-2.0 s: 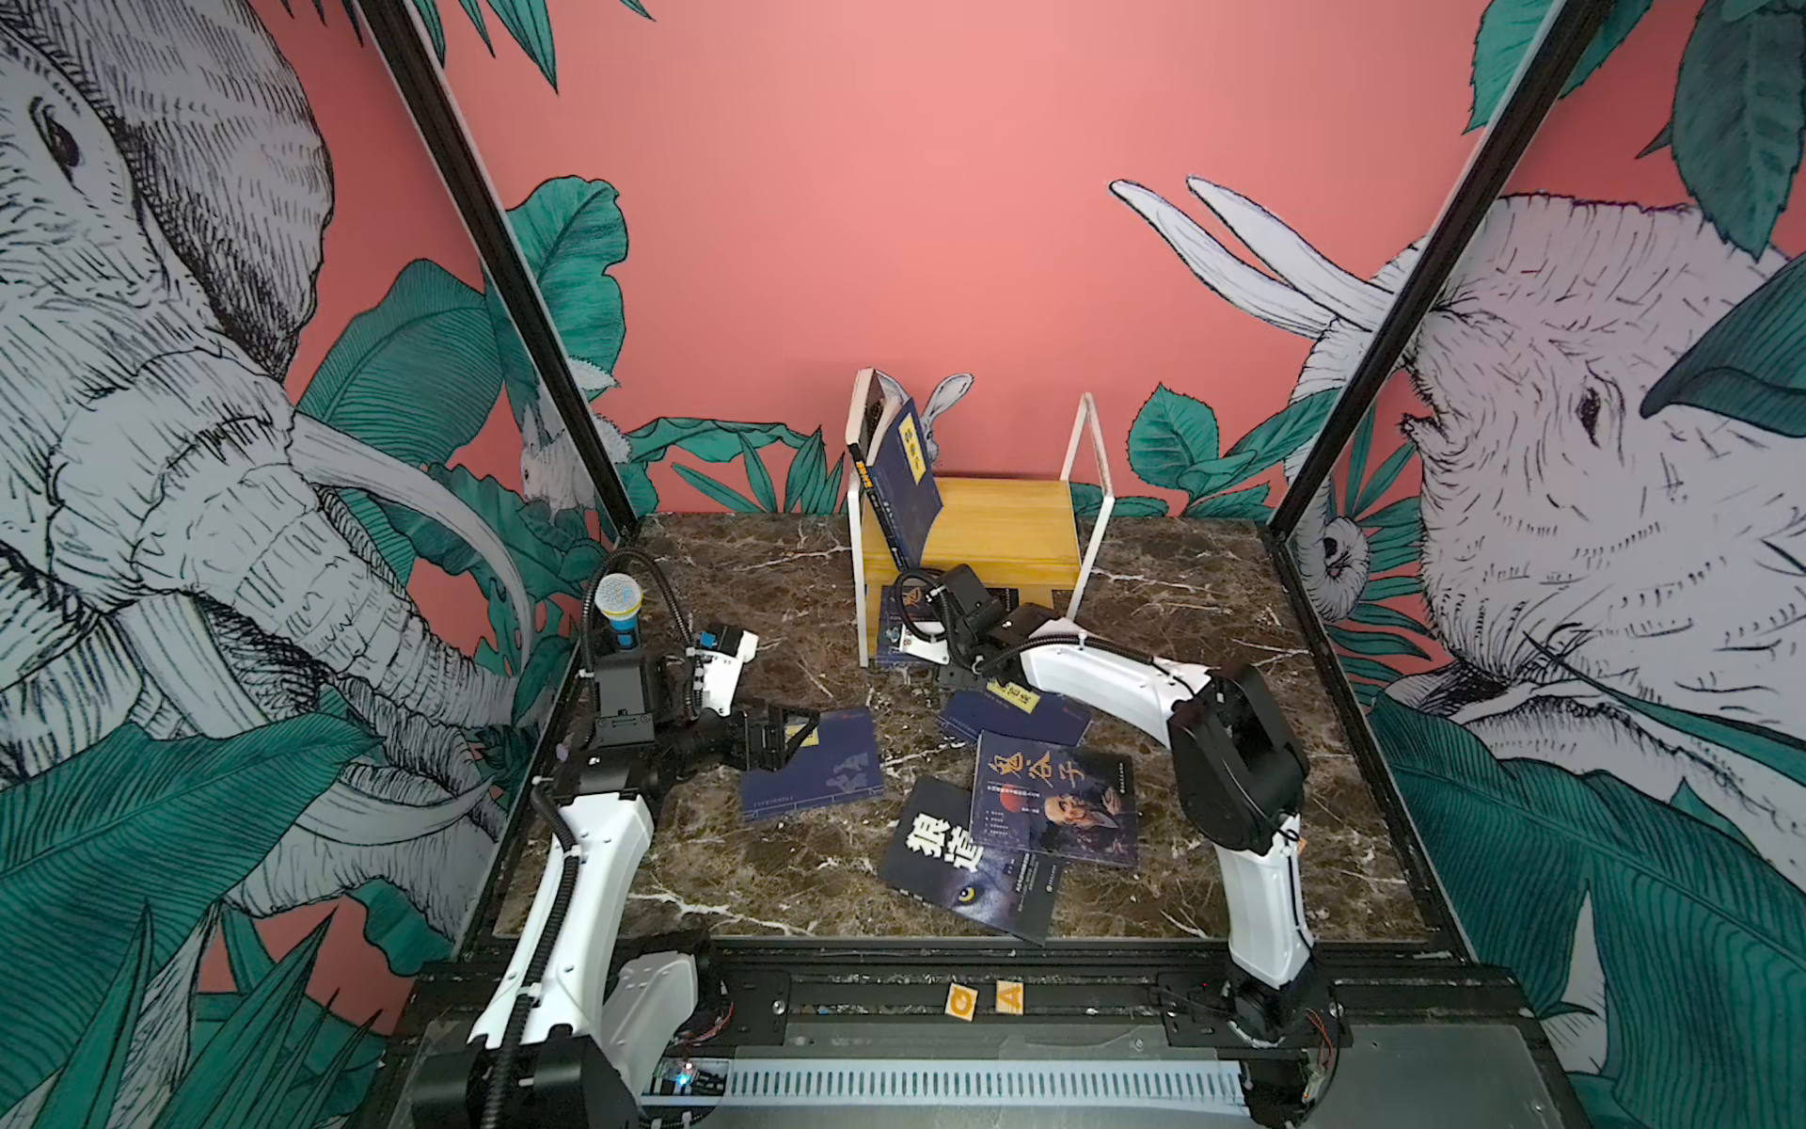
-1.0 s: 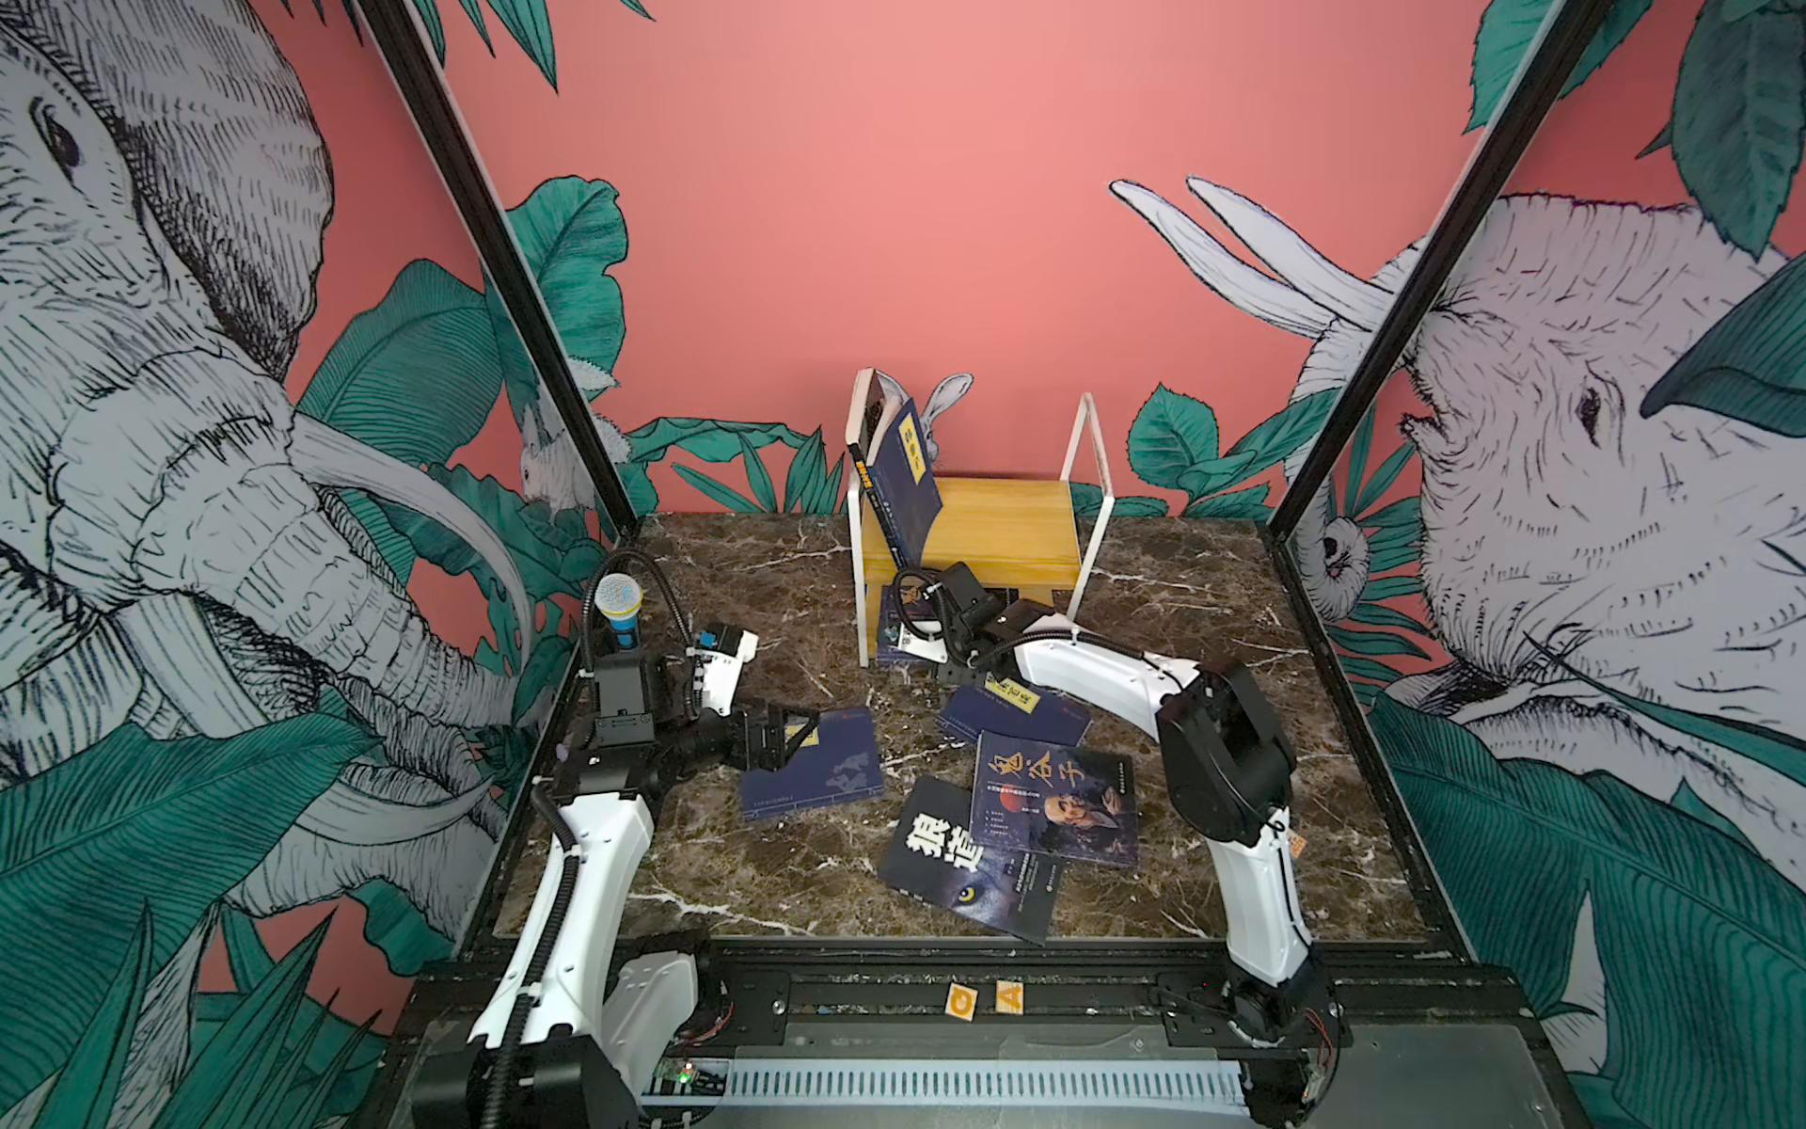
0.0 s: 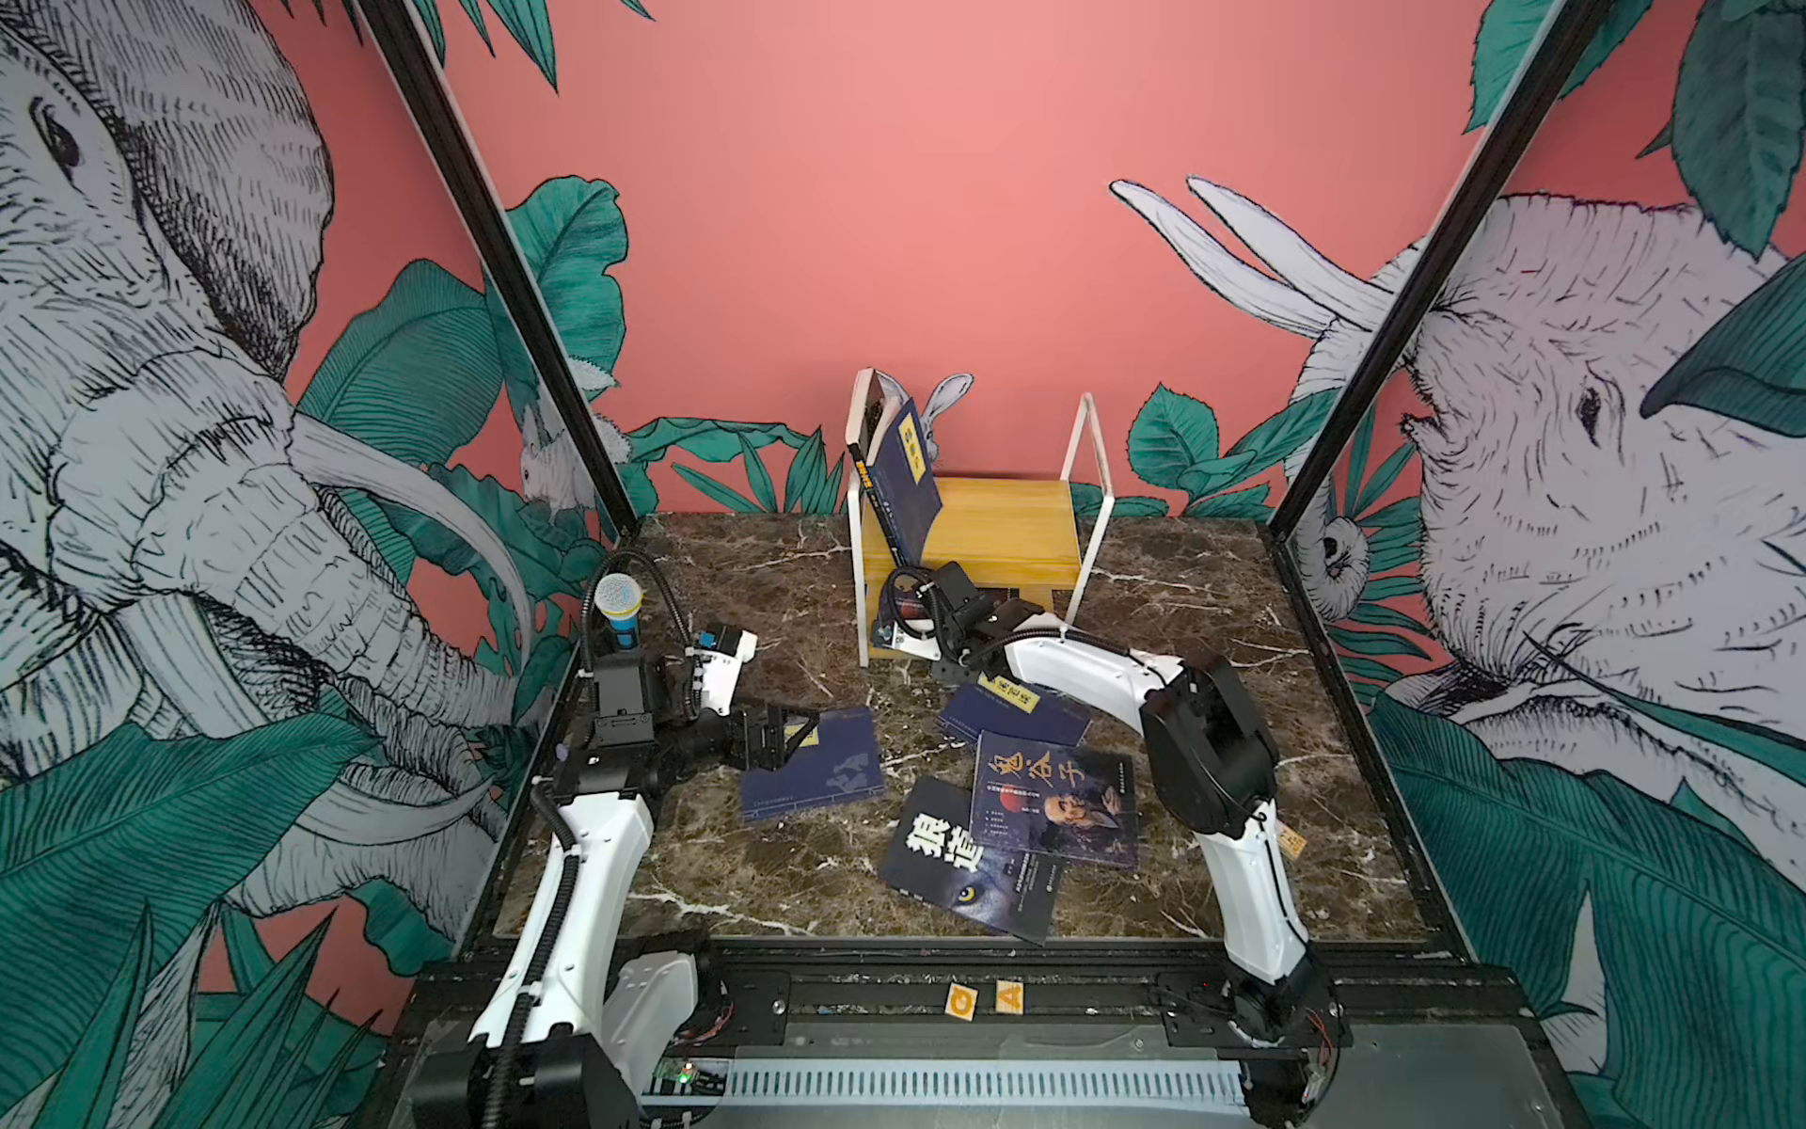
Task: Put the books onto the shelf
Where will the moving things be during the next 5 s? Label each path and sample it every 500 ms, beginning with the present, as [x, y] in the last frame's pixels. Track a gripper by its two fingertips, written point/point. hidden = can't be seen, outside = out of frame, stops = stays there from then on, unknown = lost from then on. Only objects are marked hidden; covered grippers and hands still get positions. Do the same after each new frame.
robot's right gripper: [942, 651]/[946, 629] [943, 653]/[949, 623] [950, 650]/[954, 624] [951, 646]/[955, 624] [950, 644]/[954, 623] [950, 642]/[954, 624] [951, 647]/[956, 621] [976, 650]/[981, 624] [989, 650]/[994, 623] stops

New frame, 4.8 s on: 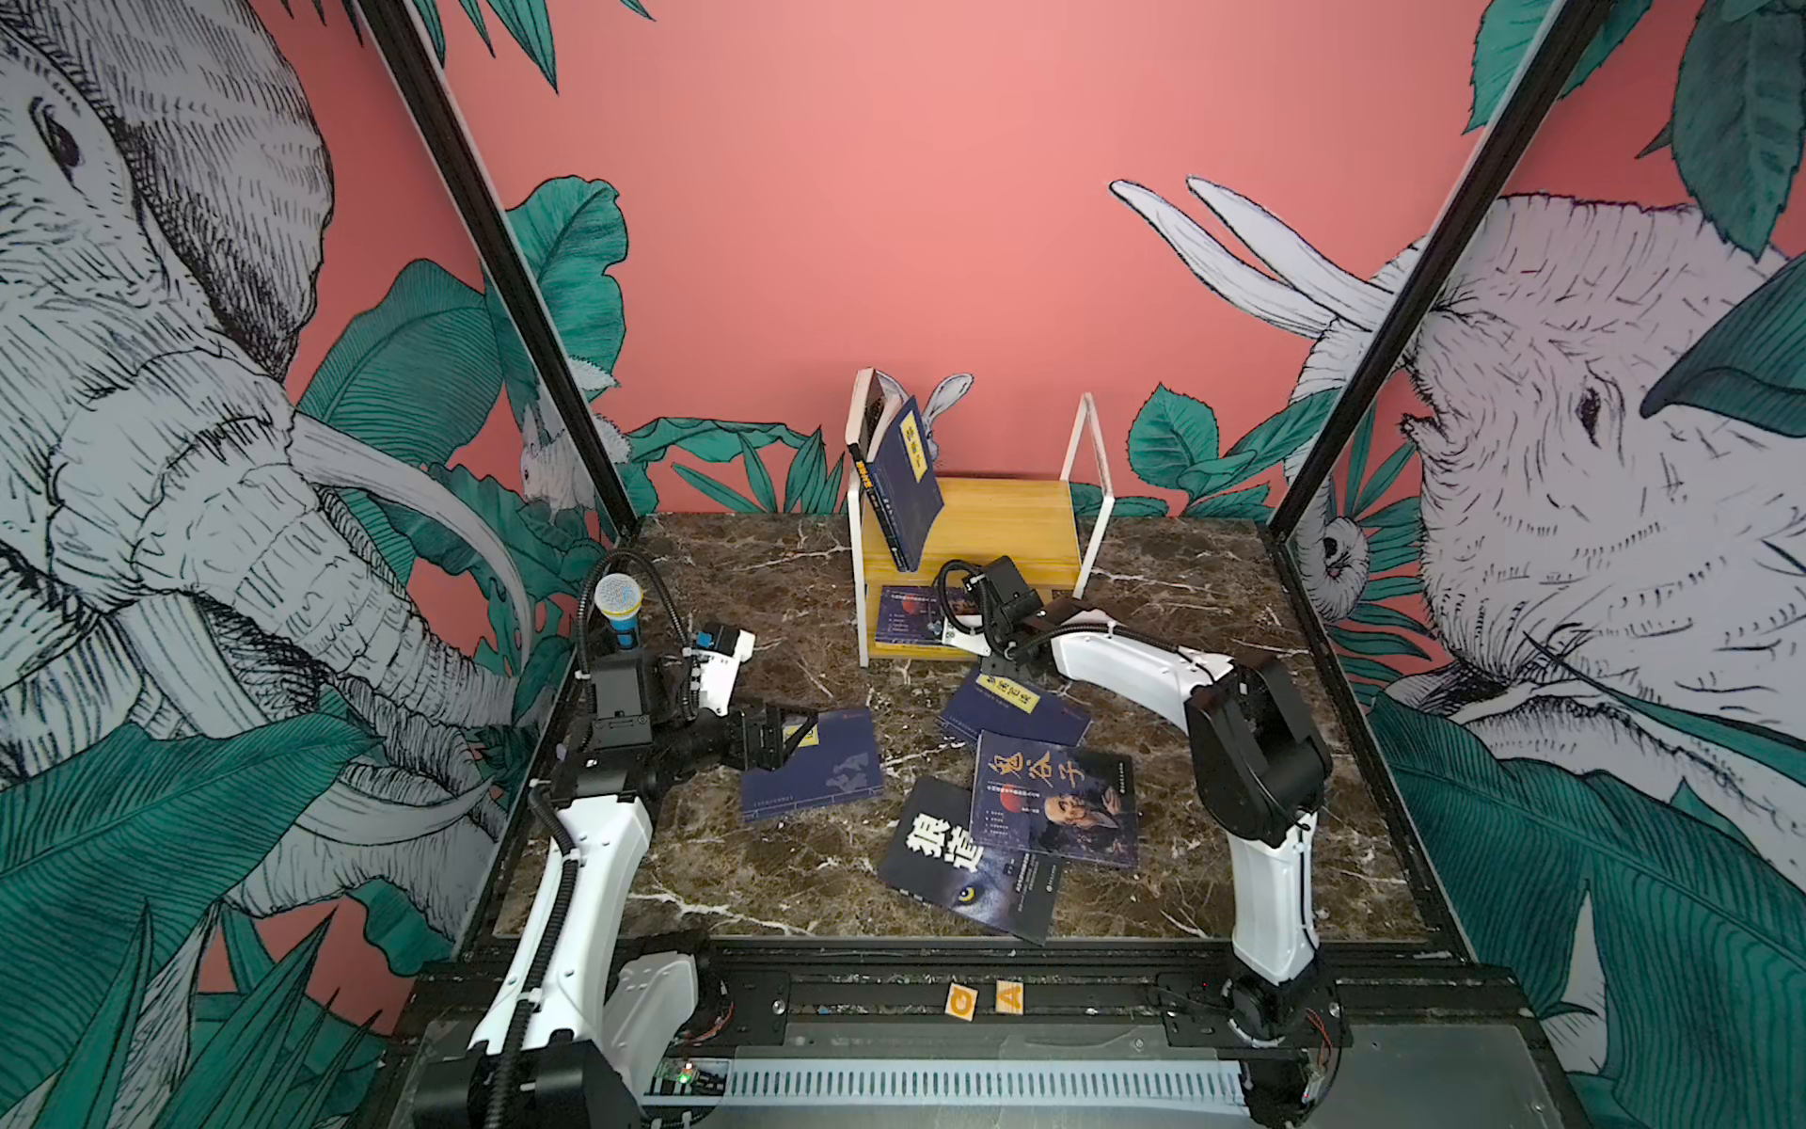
dark portrait book with gold lettering: [1053, 799] [1053, 799] [1053, 799] [1053, 799] [1053, 799] [1053, 799] [1053, 799] [1048, 794] [1040, 783] [1033, 777] [993, 742]
robot's left gripper: [764, 704]/[815, 715] [764, 704]/[815, 716] [775, 700]/[820, 706] [838, 723]/[874, 726] [882, 744]/[916, 740] [936, 773]/[966, 760] [968, 781]/[1004, 770] [969, 787]/[1001, 775] [984, 789]/[997, 782] [989, 777]/[993, 774] [945, 747]/[950, 745]
robot's right gripper: [996, 646]/[1001, 625] [995, 645]/[1000, 624] [981, 636]/[995, 599] [1030, 694]/[1062, 655] [1086, 754]/[1142, 728] [1118, 798]/[1174, 807] [1106, 823]/[1155, 839] [1093, 824]/[1130, 839] [1079, 813]/[1111, 826] [1080, 819]/[1115, 827] [1032, 833]/[1072, 809]

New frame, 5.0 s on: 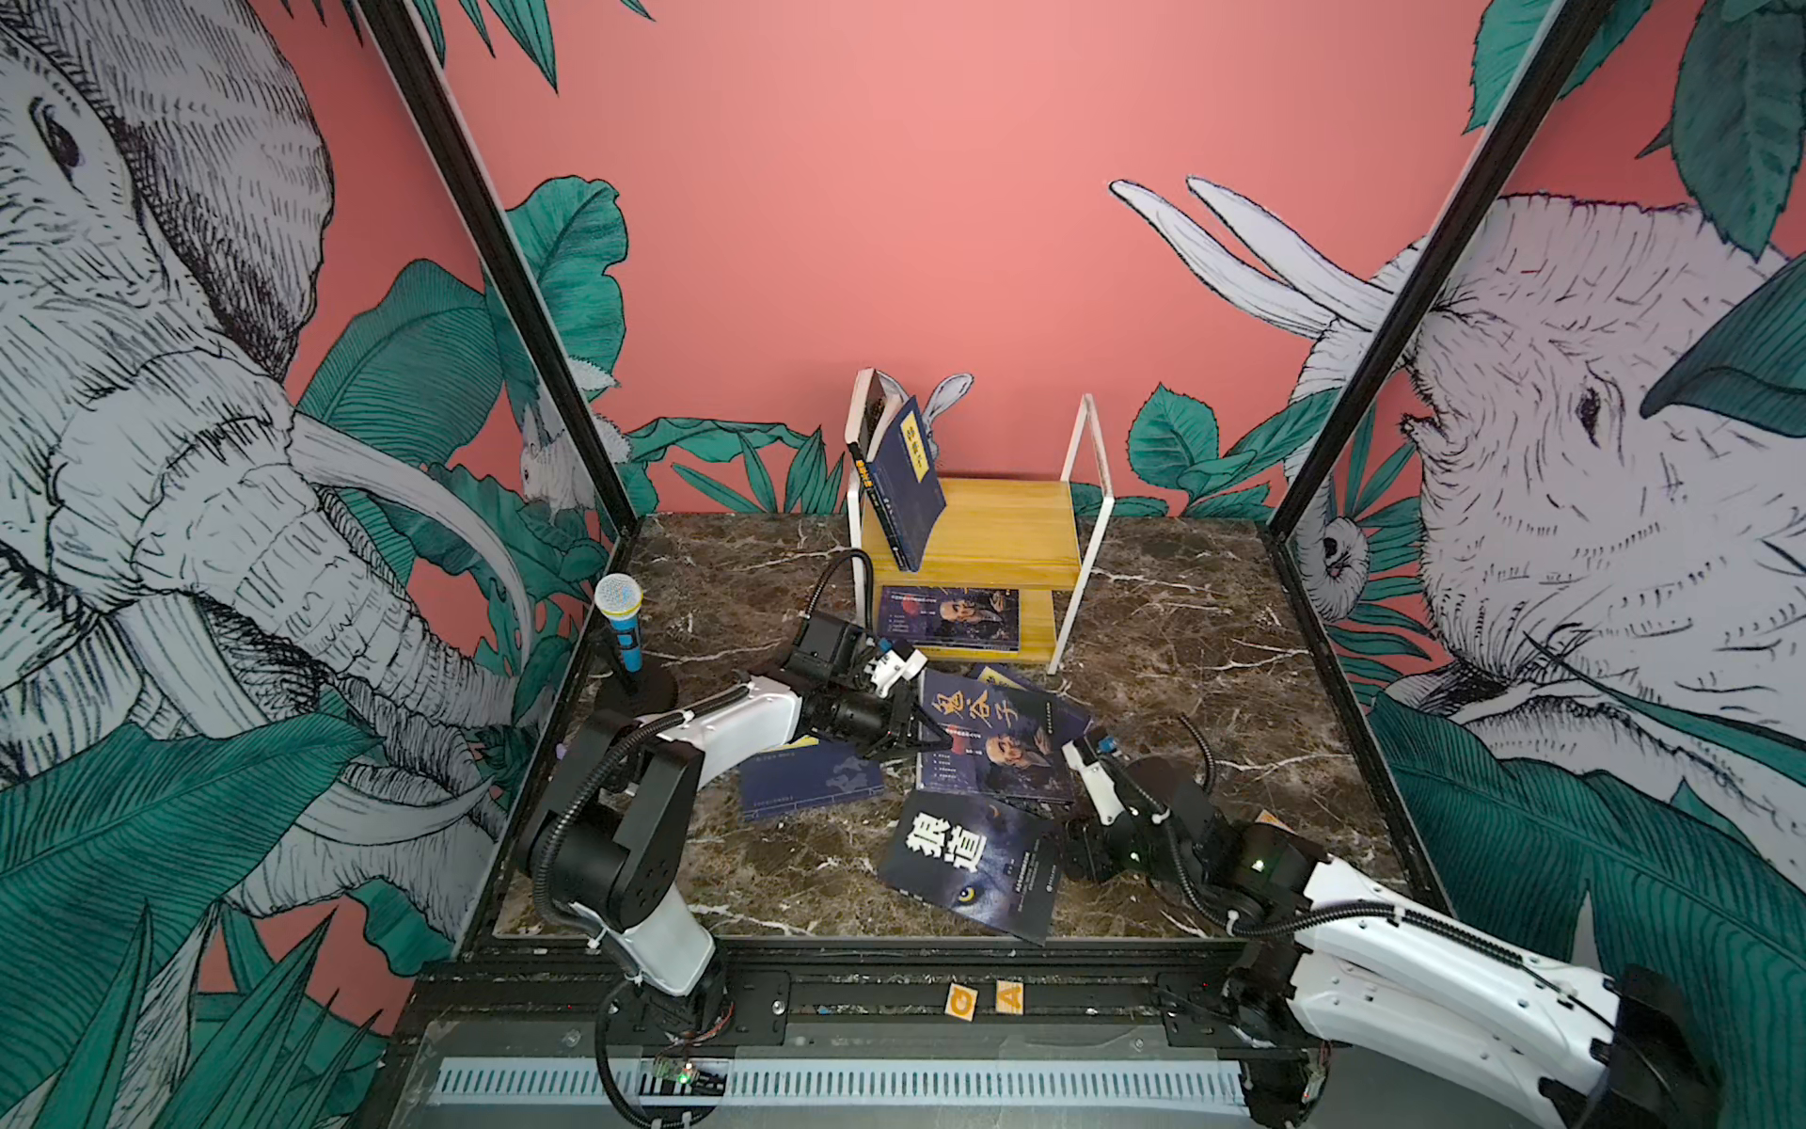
dark portrait book with gold lettering: [993, 742] [992, 741] [990, 739] [990, 739] [991, 739] [992, 742] [992, 746] [976, 730] [957, 677] [956, 642] [951, 635]
robot's left gripper: [947, 747]/[951, 745] [946, 747]/[950, 744] [946, 745]/[950, 743] [947, 745]/[950, 742] [949, 746]/[952, 743] [956, 761]/[959, 758] [925, 755]/[945, 746] [809, 692]/[850, 692] [767, 683]/[814, 679] stops
robot's right gripper: [1038, 828]/[1078, 808] [999, 925]/[1017, 868] [993, 914]/[1009, 863] [991, 885]/[1009, 837] [999, 841]/[1016, 794] [987, 800]/[1002, 761] [987, 767]/[989, 760] [967, 746]/[968, 741] [950, 687]/[950, 682] [933, 649]/[934, 645] [947, 657]/[948, 652]

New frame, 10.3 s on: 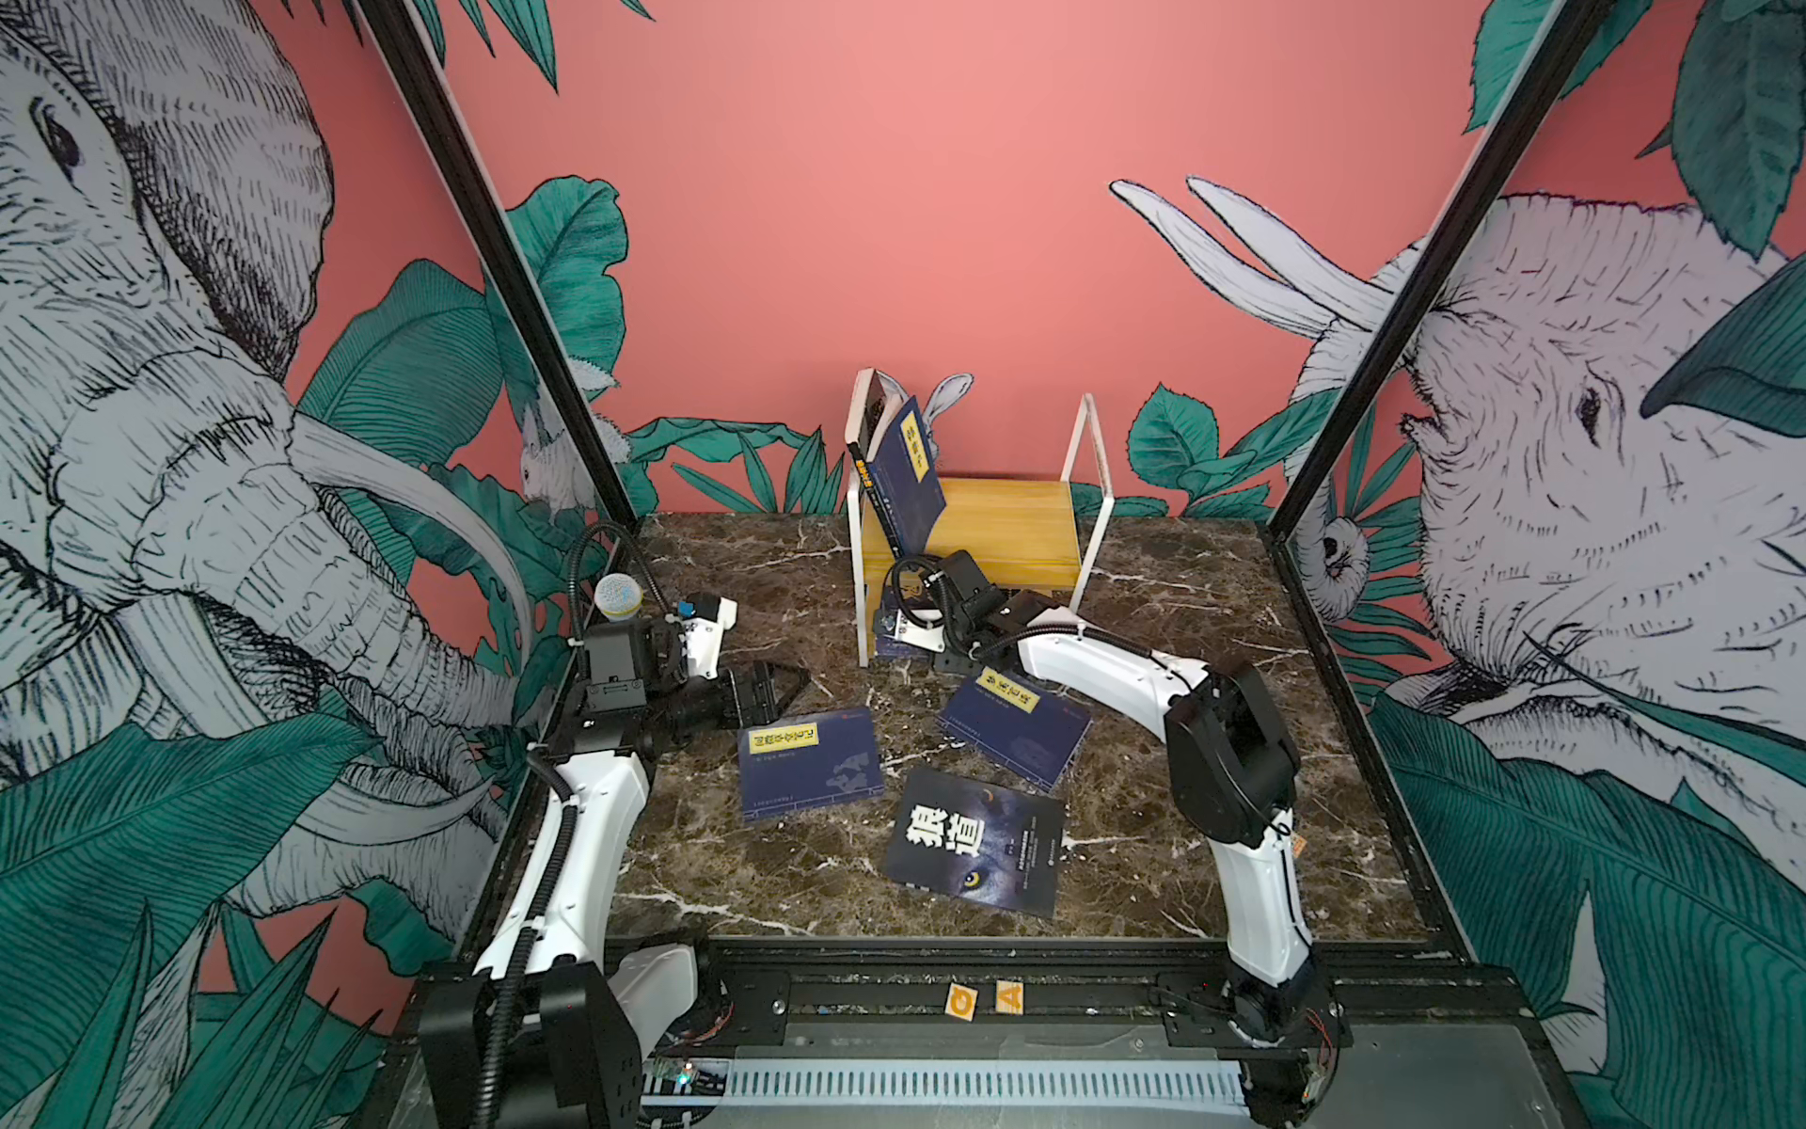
robot's right gripper: [939, 649]/[945, 617] [935, 656]/[941, 624] [934, 673]/[941, 632] [938, 652]/[944, 624] [935, 645]/[939, 619] [935, 655]/[941, 617] [968, 664]/[973, 629] [985, 652]/[989, 627] [991, 646]/[995, 626] [967, 653]/[975, 616] [931, 649]/[940, 615]

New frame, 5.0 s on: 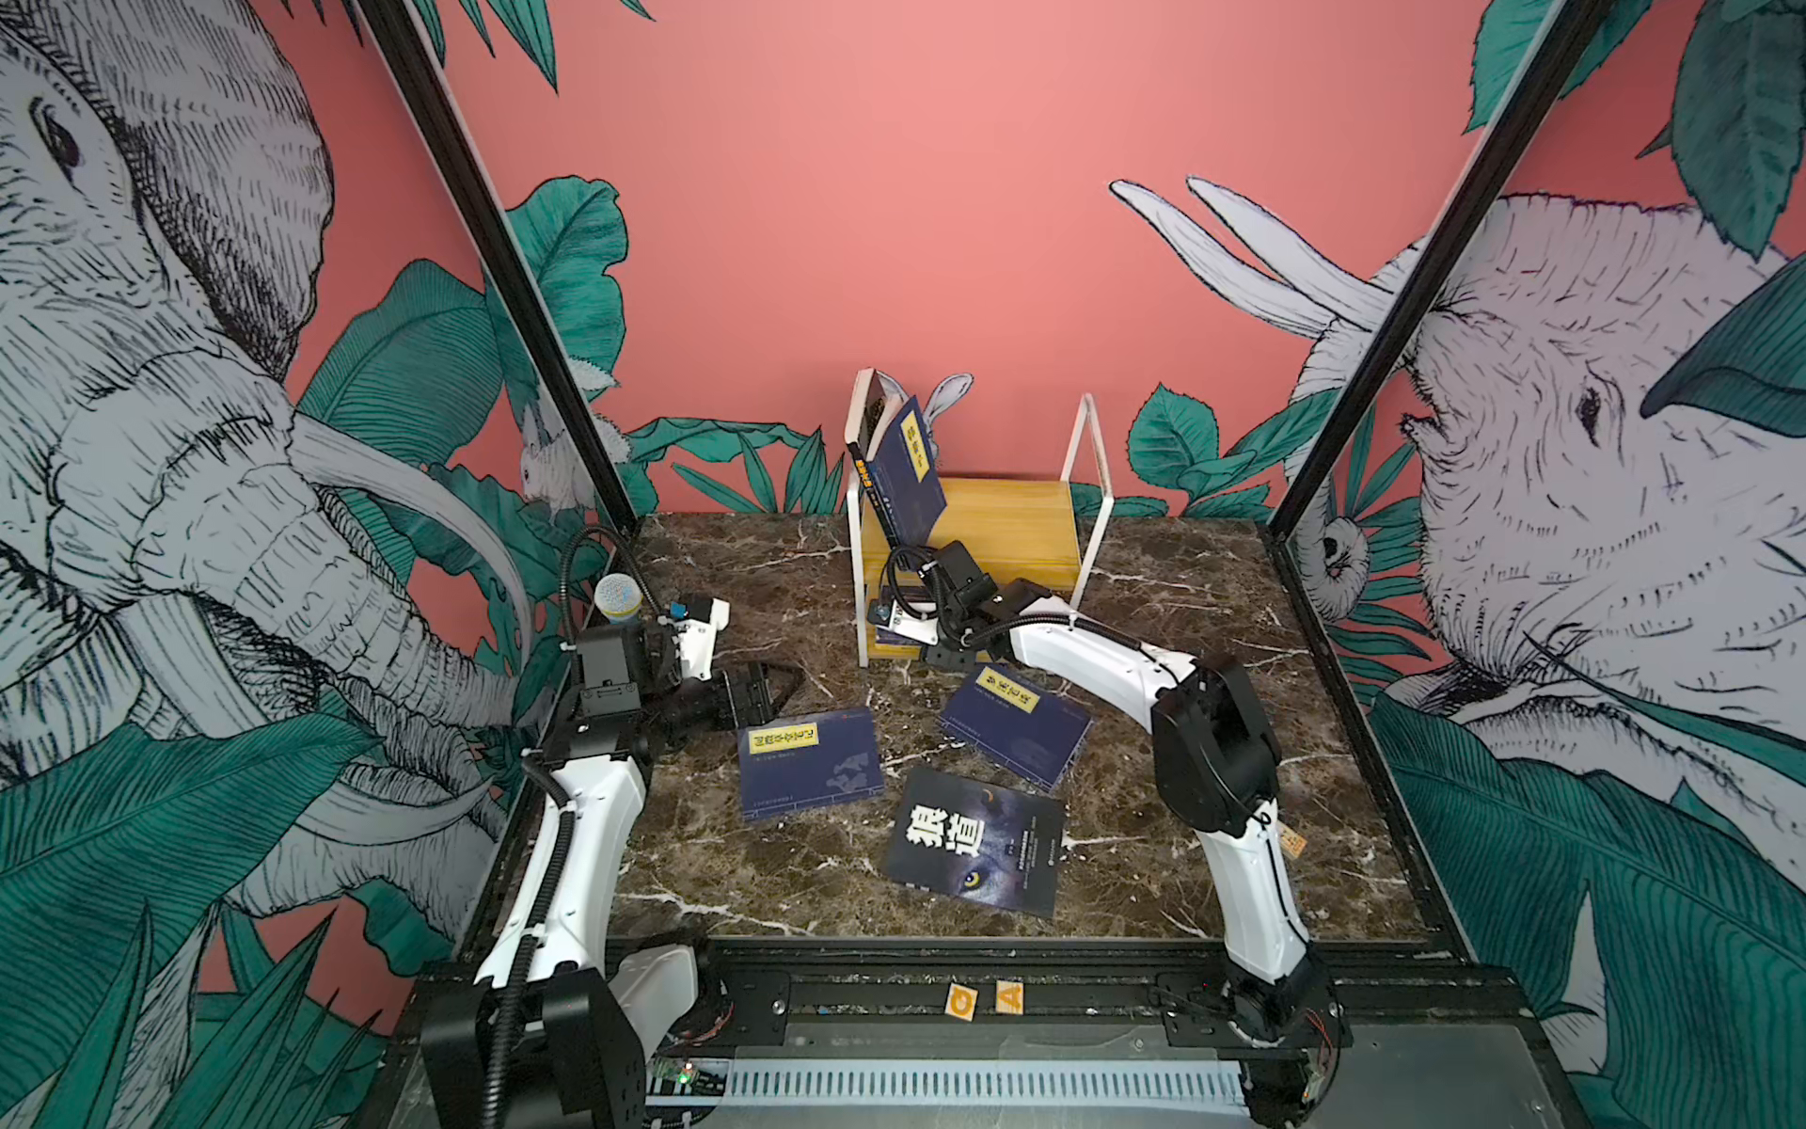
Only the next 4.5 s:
robot's left gripper: [754, 681]/[801, 675] [753, 681]/[800, 675] [753, 681]/[800, 675] [753, 681]/[800, 675] [748, 686]/[797, 679] [720, 723]/[773, 715] [721, 724]/[763, 720] [730, 726]/[762, 724] [752, 728]/[762, 727] [757, 712]/[757, 712]
robot's right gripper: [931, 649]/[940, 615] [934, 642]/[940, 618] [935, 640]/[940, 619] [934, 635]/[939, 616] [936, 646]/[946, 616] [896, 739]/[905, 718] [876, 754]/[879, 748] [872, 771]/[874, 767] [870, 771]/[872, 767] [870, 778]/[883, 754]

